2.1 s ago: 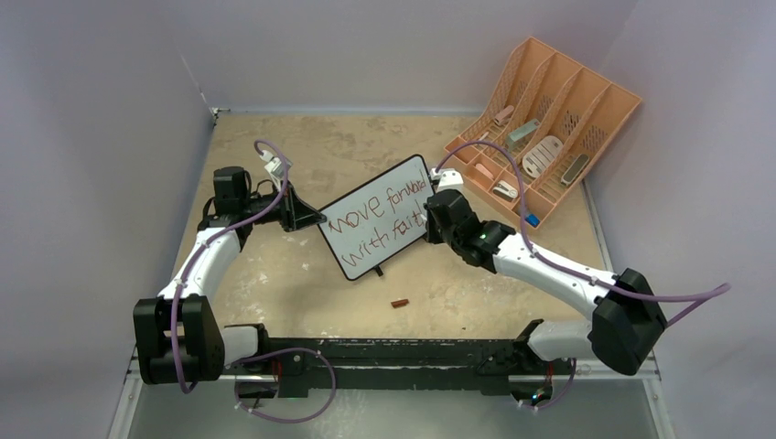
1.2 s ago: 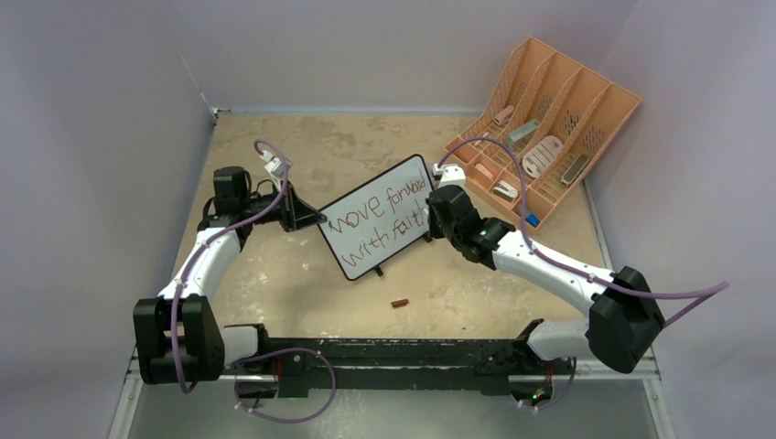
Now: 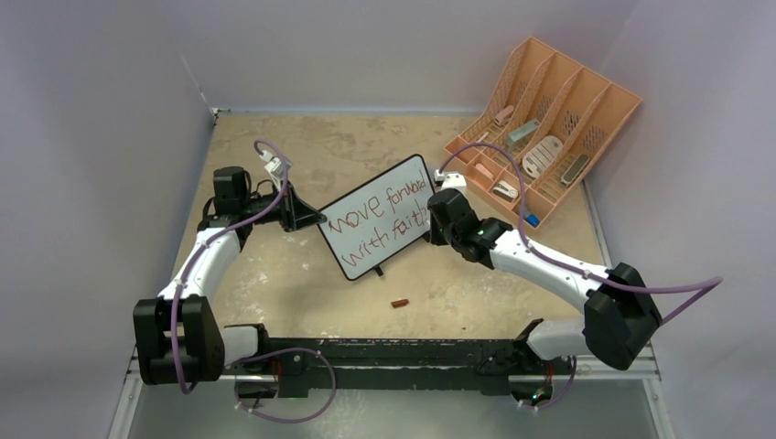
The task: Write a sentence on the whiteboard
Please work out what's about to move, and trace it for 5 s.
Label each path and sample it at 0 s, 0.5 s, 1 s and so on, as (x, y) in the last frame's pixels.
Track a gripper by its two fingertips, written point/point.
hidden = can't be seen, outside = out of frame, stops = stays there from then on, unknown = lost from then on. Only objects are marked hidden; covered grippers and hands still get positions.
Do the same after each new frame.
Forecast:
white marker: (438, 222) (439, 222) (446, 216) (463, 207) (474, 204) (479, 204) stops
robot's left gripper: (325, 215)/(326, 216) (324, 215)/(325, 216) (318, 208)/(326, 214) (300, 177)/(321, 189) (322, 196)/(341, 210) (384, 251)/(400, 270) (391, 282)/(402, 295) (399, 291)/(405, 301) (398, 299)/(402, 308) stops
robot's right gripper: (434, 228)/(436, 228) (434, 228)/(437, 228) (442, 213)/(445, 212) (459, 199)/(462, 199) (473, 198)/(476, 198) (479, 198)/(482, 198) stops

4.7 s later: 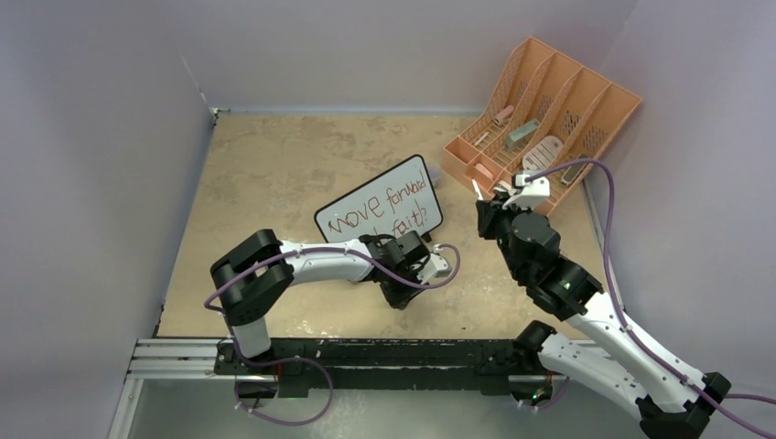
white marker: (484, 204) (486, 203) (489, 202) (485, 197) (457, 218) (431, 239) (421, 247) (420, 249) (420, 248) (418, 249) (413, 253)
robot's left gripper: (400, 301)/(403, 307) (400, 303)/(403, 310) (397, 305)/(398, 309) (379, 277)/(381, 281) (375, 256)/(377, 260) (385, 249)/(386, 254) (390, 245)/(390, 250) (389, 244)/(390, 249) (389, 245)/(389, 250) (389, 246)/(390, 250) (392, 251)/(393, 255)
robot's right gripper: (481, 200)/(484, 200) (482, 199)/(485, 200) (484, 196)/(487, 197) (481, 193)/(485, 193) (450, 216)/(453, 215) (424, 238)/(426, 237) (418, 247)/(420, 246) (418, 248)/(420, 247) (419, 247)/(421, 246) (418, 250)/(420, 248) (414, 254)/(415, 252)

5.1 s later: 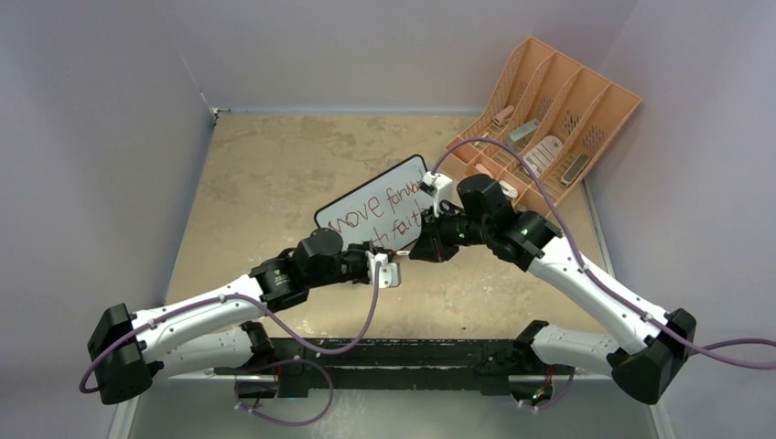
white marker: (412, 253) (411, 254) (412, 244) (419, 218) (427, 203) (432, 201) (431, 201) (429, 201) (427, 200) (427, 195) (430, 185)
red marker cap: (390, 252) (386, 249) (388, 233) (400, 203) (412, 185) (417, 183) (417, 183) (413, 182) (411, 181) (412, 176) (417, 165)
robot's left gripper: (393, 251)/(394, 256) (388, 249)/(388, 253) (397, 227)/(397, 236) (378, 177)/(397, 202) (381, 175)/(409, 173) (396, 184)/(417, 175) (412, 177)/(419, 172) (417, 175)/(419, 173) (412, 177)/(413, 175) (415, 174)/(417, 172) (418, 171)/(420, 169)
robot's right gripper: (411, 254)/(412, 252) (405, 254)/(407, 252) (407, 248)/(408, 246) (419, 216)/(420, 214) (427, 204)/(429, 202) (430, 201)/(433, 199) (430, 201)/(433, 199) (430, 199)/(432, 197) (423, 194)/(426, 192) (426, 190)/(428, 189) (426, 185)/(429, 184)

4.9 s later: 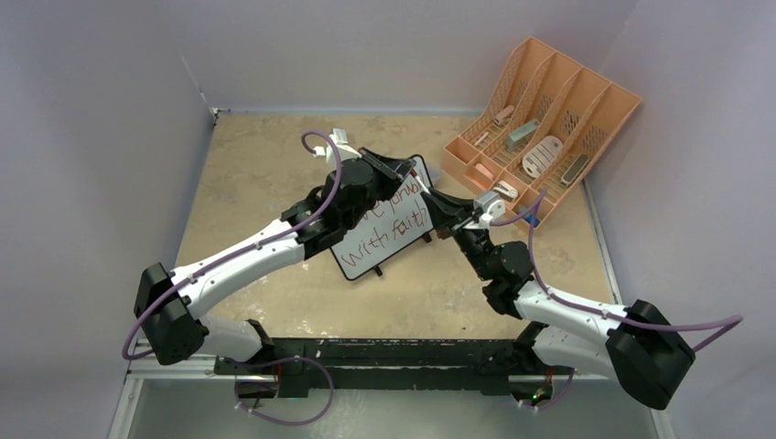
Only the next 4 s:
white marker: (428, 192) (435, 168) (447, 193) (458, 218) (465, 239) (463, 257) (447, 264) stops
red marker cap: (413, 172) (426, 149) (438, 174) (451, 198) (459, 221) (457, 240) (444, 244) stops
robot's left gripper: (416, 172)/(418, 170) (441, 213)/(443, 212) (432, 234)/(442, 228) (392, 213)/(414, 212) (322, 178)/(355, 176) (282, 176)/(317, 173) (256, 190)/(293, 186) (224, 195)/(267, 191) (193, 207)/(238, 196)
robot's right gripper: (425, 187)/(428, 185) (436, 174)/(438, 173) (449, 180)/(451, 179) (458, 209)/(461, 210) (461, 238)/(463, 239) (459, 249)/(462, 251) (461, 248)/(475, 259) (502, 188)/(536, 206) (548, 179)/(586, 200)

